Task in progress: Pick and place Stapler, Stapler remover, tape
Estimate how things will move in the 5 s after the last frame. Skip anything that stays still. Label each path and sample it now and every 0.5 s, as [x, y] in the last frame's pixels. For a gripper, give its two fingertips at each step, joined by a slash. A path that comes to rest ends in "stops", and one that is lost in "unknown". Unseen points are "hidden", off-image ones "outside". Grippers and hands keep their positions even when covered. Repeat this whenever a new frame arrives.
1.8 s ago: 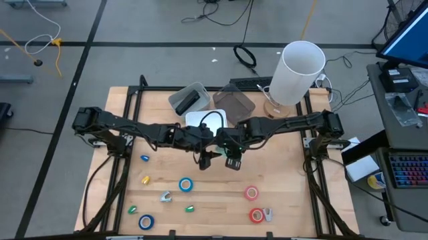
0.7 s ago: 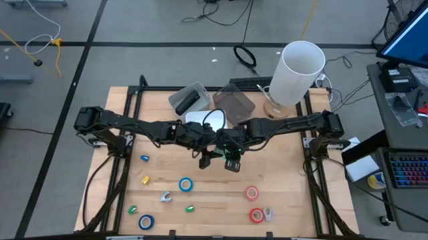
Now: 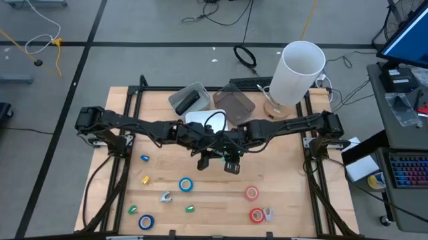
mint green stapler: [218, 153] [218, 153] [211, 144] [197, 105] [194, 99] [194, 101] [193, 103] [192, 105] stops
robot's left gripper: [222, 152]/[221, 157] [220, 150]/[220, 155] [207, 139]/[208, 144] [185, 98]/[189, 103] [194, 95]/[197, 99] [195, 99]/[198, 103] [193, 101]/[196, 104] [187, 103]/[191, 108] [187, 102]/[190, 106] [168, 134]/[172, 139] [146, 150]/[149, 156]
robot's right gripper: [226, 158]/[227, 153] [226, 161]/[228, 153] [234, 161]/[237, 150] [234, 162]/[236, 151] [234, 164]/[236, 153] [234, 164]/[236, 153] [233, 164]/[235, 154] [233, 164]/[235, 154] [233, 164]/[236, 154] [235, 162]/[237, 151] [244, 159]/[246, 148]

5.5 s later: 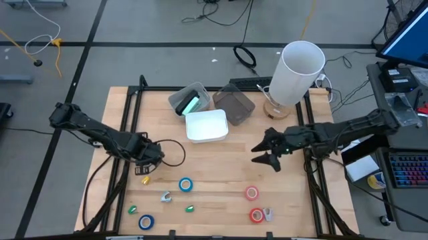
robot's left gripper: [144, 153]/[144, 159] [144, 154]/[143, 160] [142, 159]/[141, 165] [142, 157]/[142, 163] [144, 155]/[144, 161] [144, 153]/[144, 163] [144, 154]/[144, 164] [146, 156]/[145, 164] [149, 159]/[149, 162] [162, 150]/[162, 153] [183, 112]/[183, 115]
robot's right gripper: [252, 160]/[252, 151] [254, 162]/[253, 153] [259, 162]/[257, 152] [265, 155]/[263, 147] stops

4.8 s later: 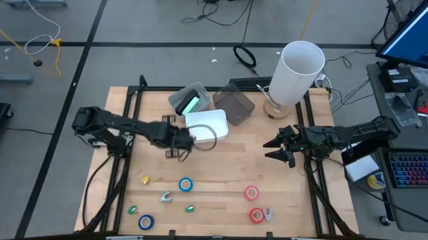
robot's left gripper: [174, 132]/[174, 135] [185, 88]/[187, 90] [180, 94]/[182, 96] [177, 97]/[179, 100] [175, 93]/[179, 100] [159, 130]/[165, 136] [143, 160]/[151, 165] [137, 171]/[145, 175] [140, 177]/[148, 181] [139, 180]/[147, 184] [145, 183]/[147, 184]

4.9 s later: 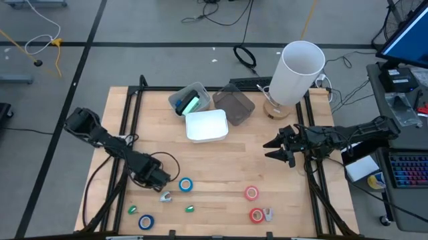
robot's left gripper: [144, 183]/[148, 185] [146, 181]/[149, 183] [153, 174]/[156, 176] [167, 149]/[170, 150] [182, 100]/[185, 101] [182, 99]/[184, 100] [175, 101]/[178, 102] [174, 100]/[180, 103] [180, 119]/[186, 123] [153, 157]/[157, 164] [136, 186]/[140, 193]

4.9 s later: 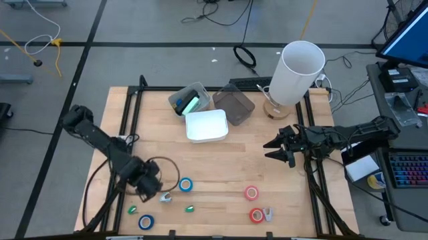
robot's left gripper: [137, 181]/[141, 187] [131, 200]/[135, 207] [125, 210]/[129, 217] [128, 209]/[132, 216] [128, 209]/[132, 216] [126, 210]/[131, 216] [130, 211]/[135, 217] [129, 209]/[134, 215] [131, 206]/[133, 209] [135, 202]/[135, 202] [136, 199]/[139, 201]

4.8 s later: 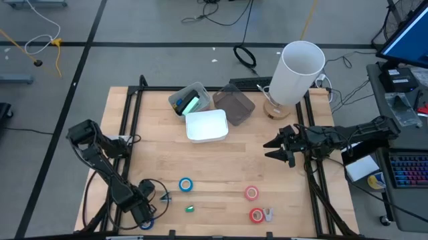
robot's left gripper: [137, 200]/[139, 201] [134, 197]/[138, 201] [132, 197]/[141, 202] [132, 198]/[142, 203] [139, 200]/[142, 202] [142, 190]/[145, 191] [155, 147]/[158, 148] [176, 98]/[178, 99] [187, 97]/[189, 97] [204, 87]/[206, 87] [204, 86]/[207, 87]

